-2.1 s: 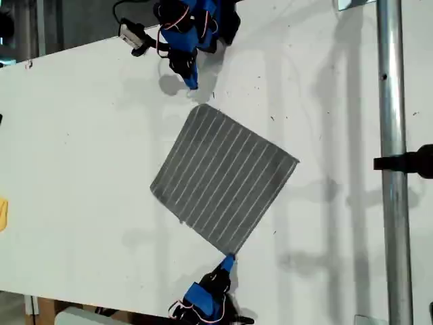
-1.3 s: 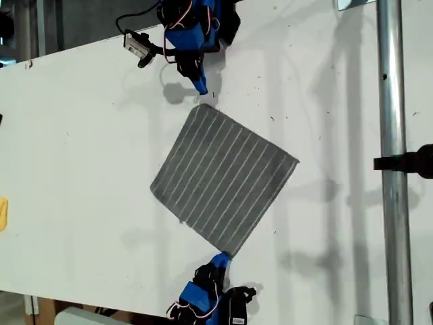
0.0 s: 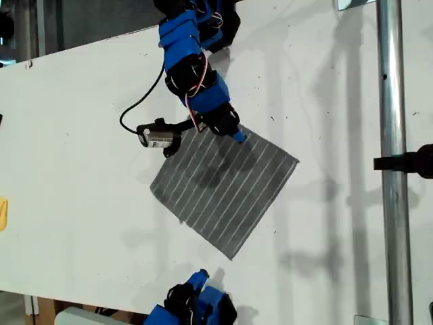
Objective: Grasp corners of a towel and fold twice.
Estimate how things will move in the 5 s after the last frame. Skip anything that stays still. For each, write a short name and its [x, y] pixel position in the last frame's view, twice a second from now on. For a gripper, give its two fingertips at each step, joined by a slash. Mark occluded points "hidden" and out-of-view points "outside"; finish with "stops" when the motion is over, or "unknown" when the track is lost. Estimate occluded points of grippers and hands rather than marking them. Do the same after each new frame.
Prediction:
robot's left gripper: [206, 270]/[206, 270] [206, 269]/[206, 269] [208, 269]/[208, 269] [209, 269]/[209, 269] [209, 268]/[209, 268] [210, 267]/[210, 267] [210, 267]/[210, 267] [211, 268]/[211, 268] [211, 268]/[211, 268] [210, 258]/[210, 258] [210, 250]/[221, 238]
robot's right gripper: [237, 140]/[237, 140] [263, 146]/[251, 131] [273, 152]/[261, 137] [279, 156]/[268, 141] [270, 139]/[259, 122] [270, 141]/[259, 125] [271, 150]/[260, 136] [270, 143]/[259, 130] [269, 145]/[269, 145] stops

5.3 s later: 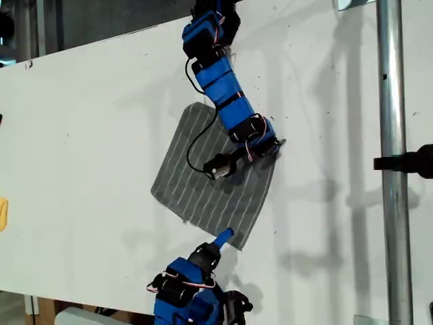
gray striped towel: [216, 173] [216, 173] [216, 173] [216, 171] [229, 174] [236, 174] [218, 171] [203, 166] [197, 166] [199, 170] [200, 174]
robot's left gripper: [217, 248]/[229, 234] [230, 246]/[239, 232] [234, 245]/[242, 231] [239, 235]/[239, 235] [252, 236]/[253, 235] [252, 237]/[252, 237] [202, 217]/[202, 217] [162, 202]/[162, 201] [178, 207]/[179, 207] [191, 209]/[192, 209] [187, 224]/[189, 219]
robot's right gripper: [270, 147]/[270, 147] [271, 147]/[271, 146] [272, 146]/[272, 146] [273, 147]/[273, 146] [286, 145]/[285, 145] [290, 145]/[290, 145] [230, 135]/[230, 134] [177, 119]/[176, 119] [203, 119]/[203, 118] [220, 122]/[220, 121] [215, 112]/[213, 97]

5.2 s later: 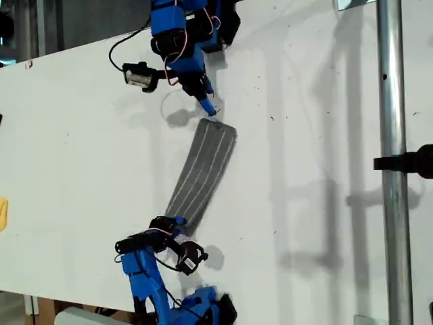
gray striped towel: [201, 176] [204, 177] [206, 179] [206, 179] [206, 179] [206, 179] [206, 179] [205, 178] [202, 173] [200, 162] [200, 162]
robot's left gripper: [181, 229]/[184, 224] [183, 240]/[185, 236] [183, 221]/[188, 211] [153, 224]/[161, 202] [184, 255]/[185, 252] [214, 271]/[214, 271] [219, 265]/[219, 264] [228, 257]/[228, 257] stops
robot's right gripper: [209, 96]/[209, 80] [206, 81]/[209, 64] [208, 81]/[211, 64] [211, 81]/[213, 64] [218, 95]/[219, 77] [220, 119]/[219, 100] [216, 132]/[215, 114] [215, 127]/[214, 111] [200, 121]/[200, 119] [189, 106]/[191, 94] [179, 91]/[185, 69]

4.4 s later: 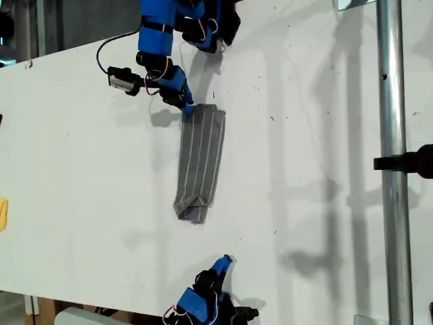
gray striped towel: [200, 162] [200, 162] [200, 162] [200, 162] [199, 163] [199, 165] [201, 161] [207, 152] [206, 154] stops
robot's right gripper: [189, 107]/[190, 101] [180, 94]/[186, 76] [187, 82]/[190, 49] [205, 91]/[209, 63] [205, 106]/[210, 82] [198, 128]/[200, 120] [194, 98]/[194, 97] [199, 148]/[199, 148] [165, 169]/[167, 153] [151, 121]/[151, 120] [197, 88]/[197, 87]

